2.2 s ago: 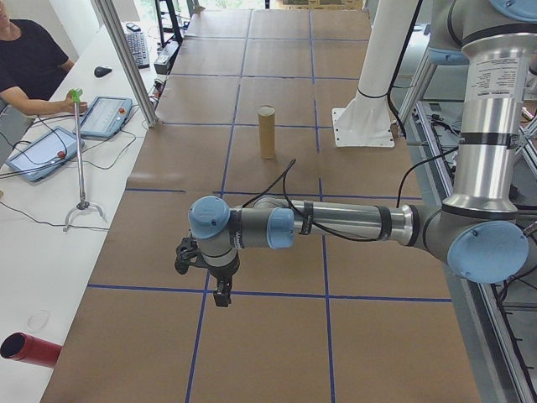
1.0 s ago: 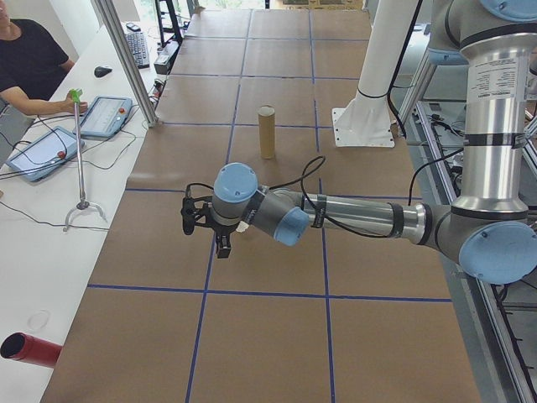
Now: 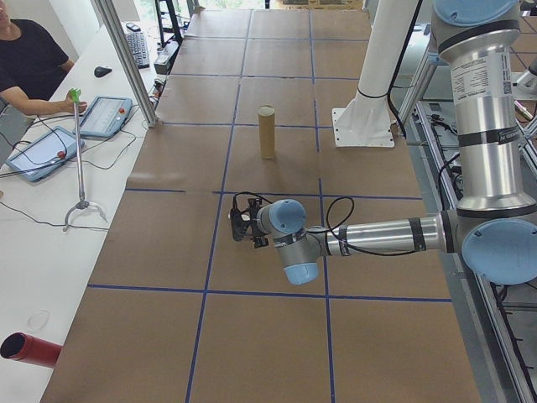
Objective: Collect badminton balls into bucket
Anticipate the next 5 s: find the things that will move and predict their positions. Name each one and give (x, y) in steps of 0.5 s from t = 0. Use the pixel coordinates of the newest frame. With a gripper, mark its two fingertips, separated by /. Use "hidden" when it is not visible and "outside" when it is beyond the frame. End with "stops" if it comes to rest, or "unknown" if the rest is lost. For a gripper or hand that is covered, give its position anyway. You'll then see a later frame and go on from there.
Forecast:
white shuttlecock: hidden (243, 226) (241, 226) (239, 226) hidden hidden hidden hidden hidden (260, 100) (260, 89)
black robot gripper: (259, 248)/(260, 240) (255, 235)/(252, 227) (250, 230)/(246, 223) (245, 231)/(241, 224) (244, 218)/(241, 212) (244, 204)/(242, 198) (244, 191)/(242, 185) (250, 160)/(248, 154) (257, 126)/(256, 121) (261, 98)/(261, 93) (260, 86)/(261, 82)

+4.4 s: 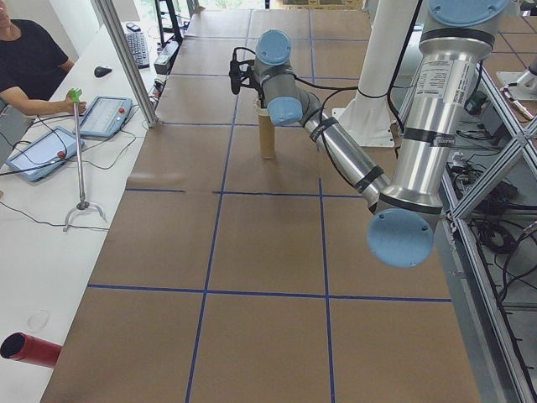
white shuttlecock: (260, 103) (260, 92) (259, 81) (260, 78) (262, 84) (264, 89) (266, 95) (266, 101) (266, 107) stops
black robot gripper: (262, 102)/(261, 97) (260, 90)/(261, 85) (259, 78)/(262, 74) (260, 74)/(263, 70) (263, 80)/(265, 76) (265, 87)/(265, 83) (267, 94)/(266, 89) (266, 98)/(267, 94) (263, 102)/(267, 98) (247, 107)/(256, 99) (232, 111)/(245, 101)

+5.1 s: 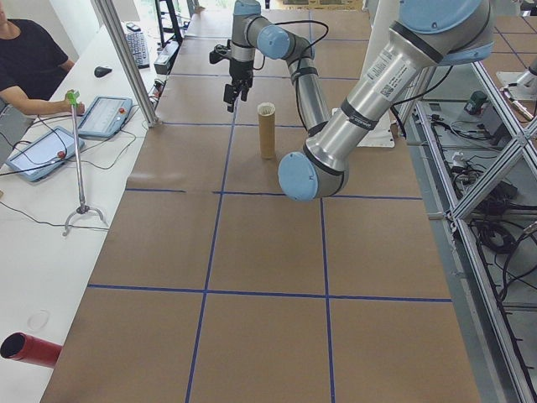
black robot gripper: (230, 112)/(243, 101) (208, 170)/(224, 152) (205, 222)/(217, 206) (215, 264)/(220, 256) (222, 284)/(227, 278) (227, 299)/(232, 294) (229, 309)/(234, 303) (227, 308)/(232, 303) stops

